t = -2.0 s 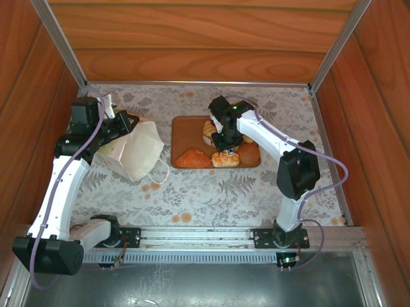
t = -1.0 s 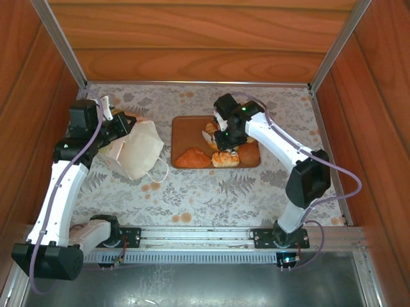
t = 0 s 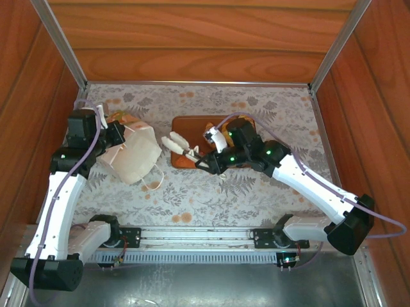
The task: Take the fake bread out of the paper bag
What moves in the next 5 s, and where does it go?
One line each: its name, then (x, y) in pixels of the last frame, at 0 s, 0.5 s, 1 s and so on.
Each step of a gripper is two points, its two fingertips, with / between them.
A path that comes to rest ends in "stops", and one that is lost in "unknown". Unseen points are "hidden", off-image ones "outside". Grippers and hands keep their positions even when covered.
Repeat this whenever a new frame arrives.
white-tipped metal tongs: (187, 151) (161, 163) (142, 167) (131, 165) (125, 160) (125, 155) (130, 154) (138, 155) (136, 147) (133, 146) (129, 145)
robot's right gripper: (196, 166)/(201, 162) (172, 178)/(177, 172) (153, 174)/(158, 167) (141, 171)/(149, 160) (131, 169)/(140, 159) (139, 166)/(143, 162) (147, 165)/(150, 161) (159, 175)/(163, 168) (144, 160)/(152, 155) (138, 160)/(148, 157) (134, 158)/(143, 155)

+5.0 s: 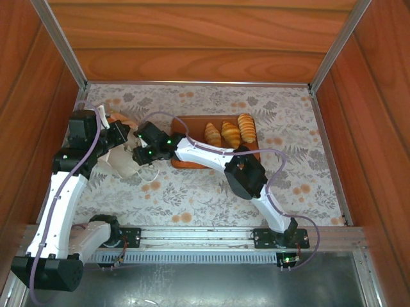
white-tipped metal tongs: (129, 145) (130, 146) (135, 157) (138, 159) (141, 162) (137, 163) (128, 162) (127, 159) (132, 157) (137, 156) (140, 158)
oval bread loaf: hidden hidden (119, 143) (119, 149) (119, 155) (119, 159) (119, 158) (121, 155) (126, 149) (129, 144) (129, 146)
robot's right gripper: (134, 158)/(143, 155) (135, 157)/(139, 155) (150, 162)/(153, 158) (165, 176)/(165, 171) (166, 181)/(169, 172) (150, 170)/(157, 162) (137, 176)/(146, 167) (137, 178)/(144, 171) (147, 169)/(154, 163) (150, 170)/(156, 164) (151, 170)/(158, 163)

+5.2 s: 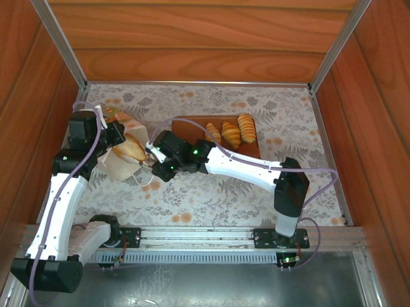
white-tipped metal tongs: (142, 159) (154, 161) (176, 154) (198, 138) (197, 140) (191, 142) (187, 141) (185, 141) (186, 141) (187, 139) (188, 137)
oval bread loaf: (129, 147) (141, 147) (159, 136) (185, 116) (191, 124) (190, 132) (187, 133) stops
robot's right gripper: (154, 173)/(160, 167) (169, 176)/(175, 169) (191, 170)/(197, 163) (206, 154)/(214, 149) (196, 150)/(205, 149) (188, 151)/(196, 153) (181, 148)/(191, 152) (177, 148)/(188, 154) (178, 147)/(190, 152) (183, 129)/(195, 131) (183, 141)/(195, 143)

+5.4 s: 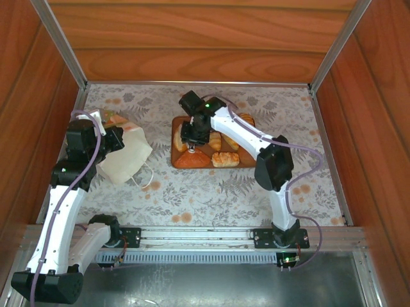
white paper bag: (121, 146) (121, 146) (121, 146) (120, 146) (124, 147) (128, 147) (130, 149) (131, 149) (132, 147) stops
white-tipped metal tongs: (188, 136) (190, 134) (192, 135) (193, 131) (230, 137) (268, 142) (284, 143) stops
robot's left gripper: (122, 129)/(122, 129) (122, 129)/(122, 129) (122, 129)/(122, 129) (122, 128)/(122, 128) (123, 124)/(123, 124) (130, 119)/(130, 119) (133, 121)/(133, 121) (131, 120)/(131, 120) stops
robot's right gripper: (184, 142)/(193, 144) (183, 138)/(191, 142) (187, 138)/(196, 143) (187, 133)/(197, 138) (215, 128)/(225, 130) (259, 136)/(268, 139) (281, 146)/(289, 151) (276, 144)/(285, 147) (275, 149)/(287, 152) (274, 153)/(288, 156) (275, 146)/(292, 151)

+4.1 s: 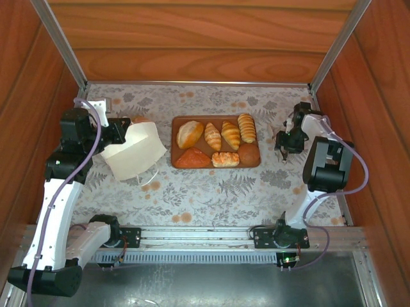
white paper bag: (132, 147) (131, 146) (130, 145) (129, 144) (129, 143) (128, 142) (128, 134) (135, 118) (137, 106) (141, 101) (143, 100)
robot's left gripper: (130, 120)/(130, 120) (129, 119)/(129, 119) (128, 119)/(128, 119) (125, 114)/(125, 114) (125, 113)/(125, 113) (125, 112)/(125, 112) (124, 111)/(124, 111) (115, 89)/(115, 89) (115, 80)/(115, 80) (118, 71)/(118, 71) (114, 66)/(124, 61)
robot's right gripper: (275, 149)/(287, 152) (273, 152)/(289, 156) (274, 137)/(290, 142) (193, 138)/(204, 140) (147, 161)/(160, 163) (146, 162)/(155, 164) (152, 156)/(152, 156) (157, 118)/(157, 118) (163, 104)/(163, 104) (166, 94)/(168, 95) (168, 83)/(179, 87)

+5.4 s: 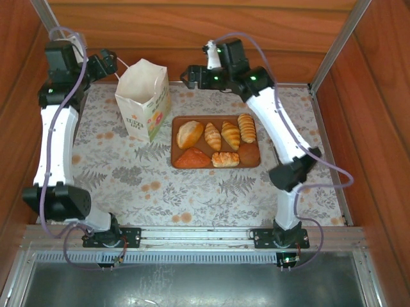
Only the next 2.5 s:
robot's left gripper: (92, 64)/(115, 55) (78, 117)/(104, 107) (81, 145)/(105, 134) (92, 142)/(114, 135) (99, 144)/(121, 139) (103, 137)/(125, 134)
robot's right gripper: (182, 77)/(202, 79) (252, 109)/(279, 110) (279, 138)/(304, 143) (271, 137)/(293, 140) (259, 140)/(280, 140) (267, 132)/(288, 136)

